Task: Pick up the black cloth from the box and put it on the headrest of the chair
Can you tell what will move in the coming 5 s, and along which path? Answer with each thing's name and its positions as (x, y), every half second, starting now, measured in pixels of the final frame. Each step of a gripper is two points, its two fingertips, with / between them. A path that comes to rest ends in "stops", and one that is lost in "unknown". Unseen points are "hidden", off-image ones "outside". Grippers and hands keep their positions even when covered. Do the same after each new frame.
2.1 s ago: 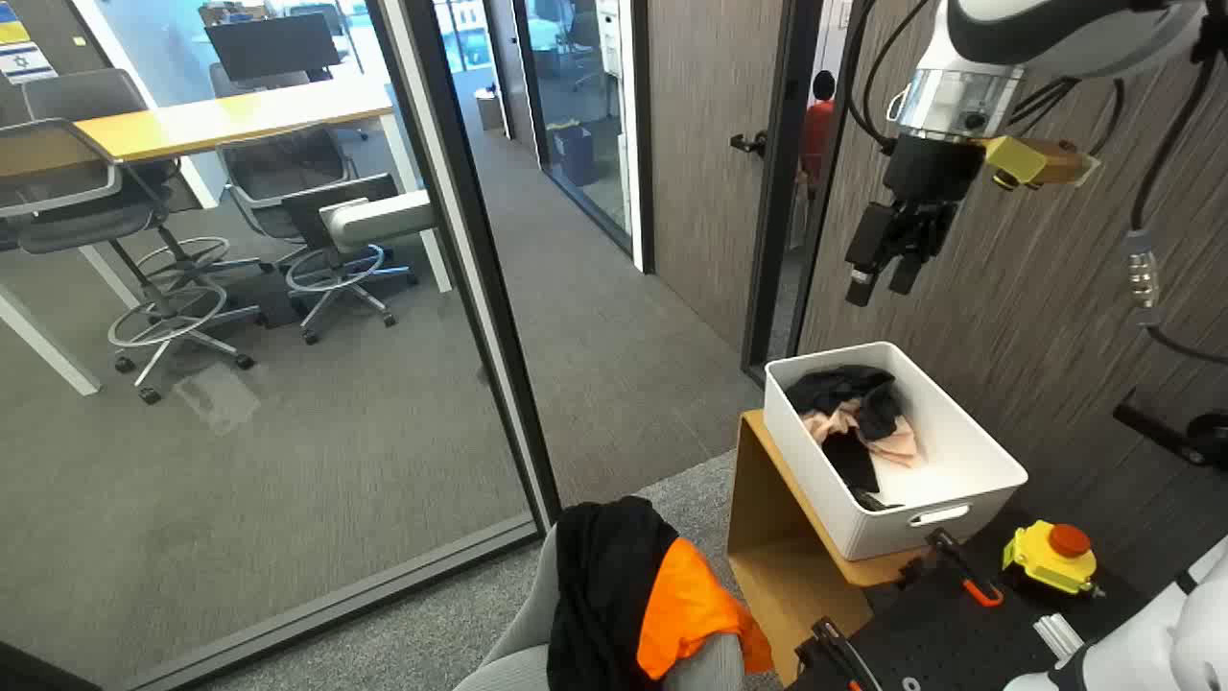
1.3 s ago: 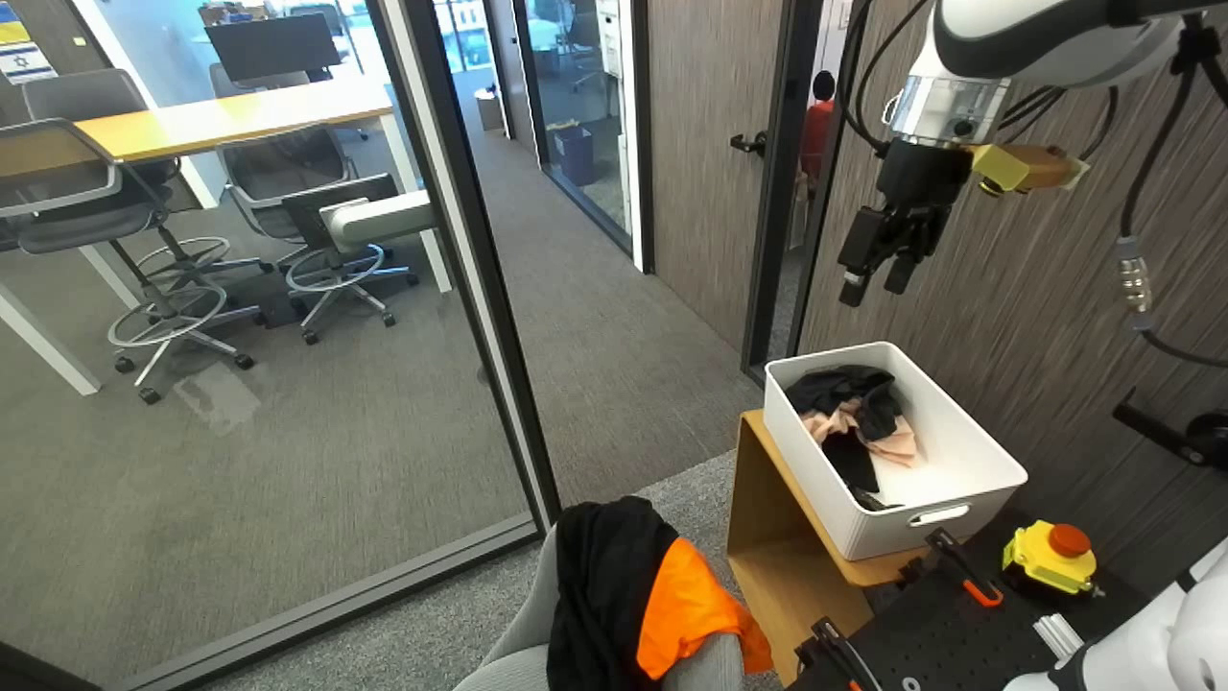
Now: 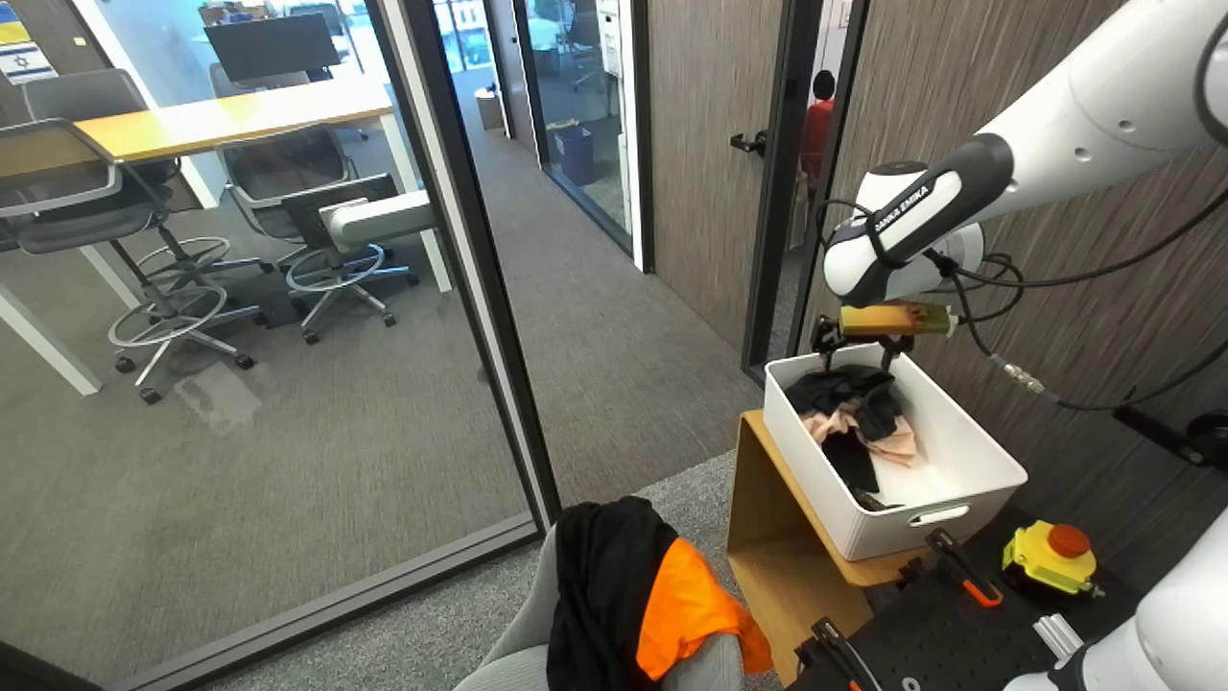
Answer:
gripper: (882, 367)/(829, 368) (871, 392)/(821, 387) (889, 404)/(839, 400) (901, 406)/(851, 403) (905, 406)/(856, 404) (905, 408)/(857, 406) (905, 408)/(857, 406) (905, 407)/(857, 406) (891, 412)/(869, 411) (883, 412)/(880, 412) (866, 413)/(863, 413)

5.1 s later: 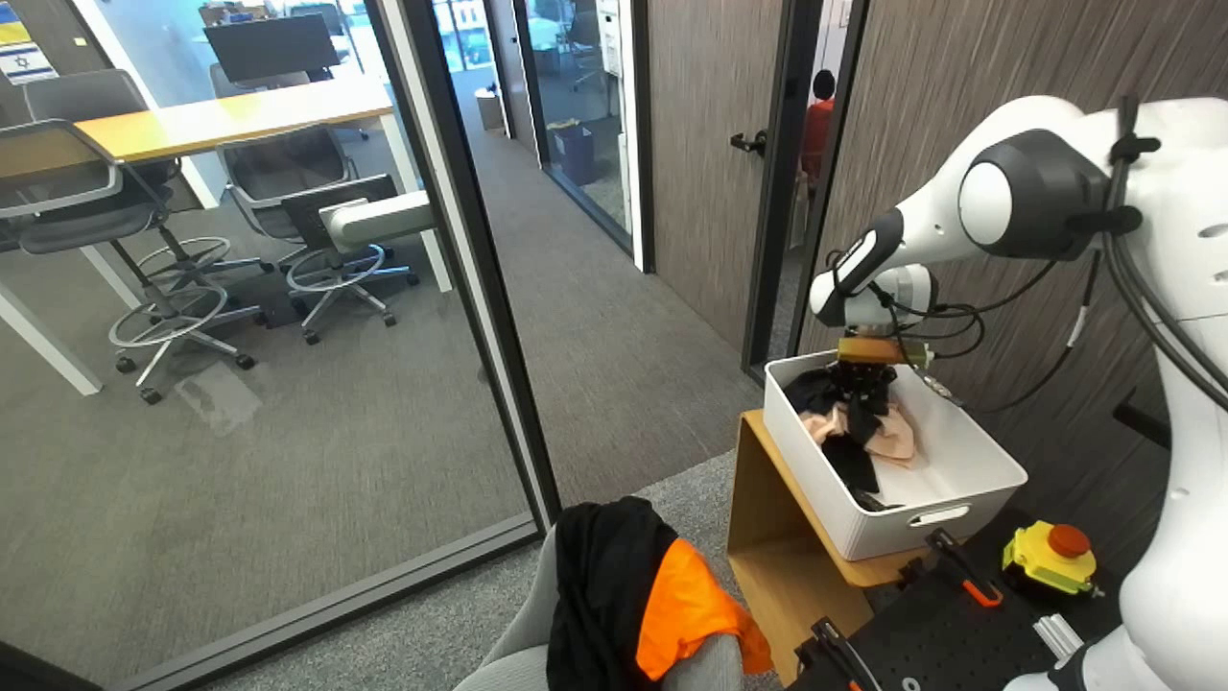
black cloth: (837, 395) (825, 388) (798, 379) (757, 379) (662, 399) (659, 420) (656, 441) (644, 478) (635, 504) (627, 528) (621, 541)
gripper: (856, 408)/(853, 408) (831, 379)/(828, 379) (797, 345)/(794, 345) (732, 324)/(729, 325) (691, 320)/(690, 321) (686, 337)/(685, 339) (682, 362)/(681, 364) (648, 414)/(647, 416) (611, 465)/(611, 466) (603, 517)/(603, 519) (593, 570)/(593, 573)

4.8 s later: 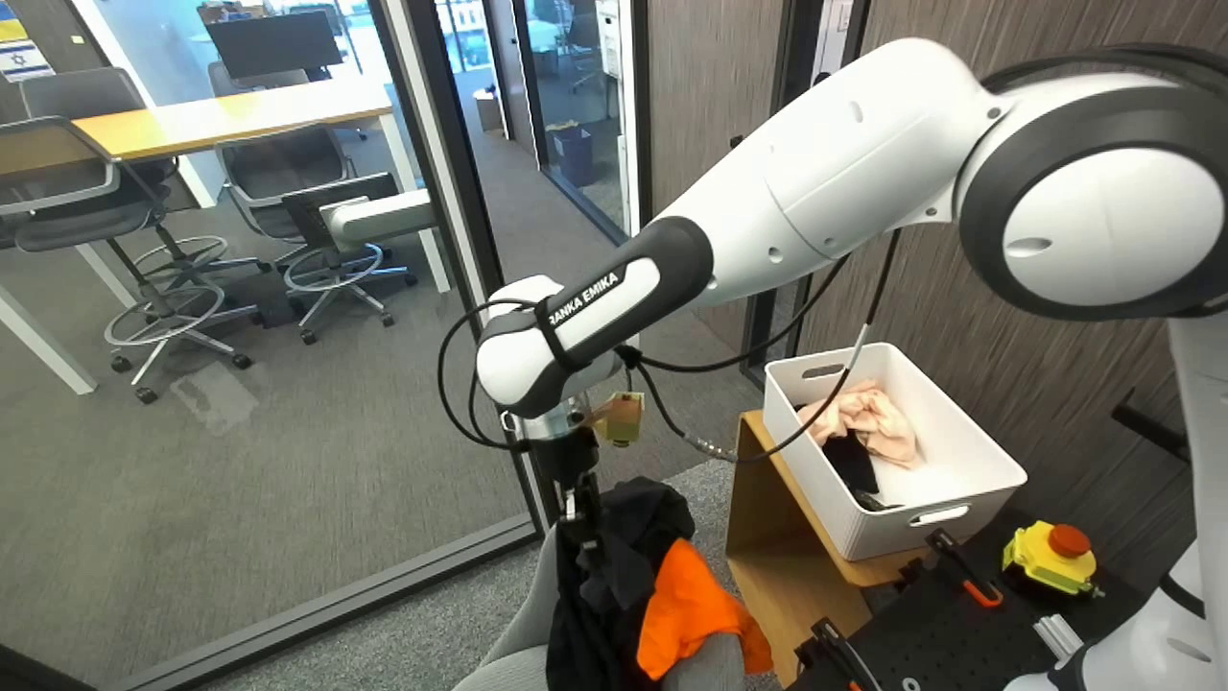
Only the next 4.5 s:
gripper: (600, 555)/(600, 557) (579, 577)/(578, 580) (569, 571)/(565, 578) (567, 549)/(551, 577) (604, 487)/(592, 525) (682, 417)/(667, 457) (761, 389)/(731, 429) (843, 371)/(798, 410) (926, 357)/(866, 395) (963, 351)/(899, 380)

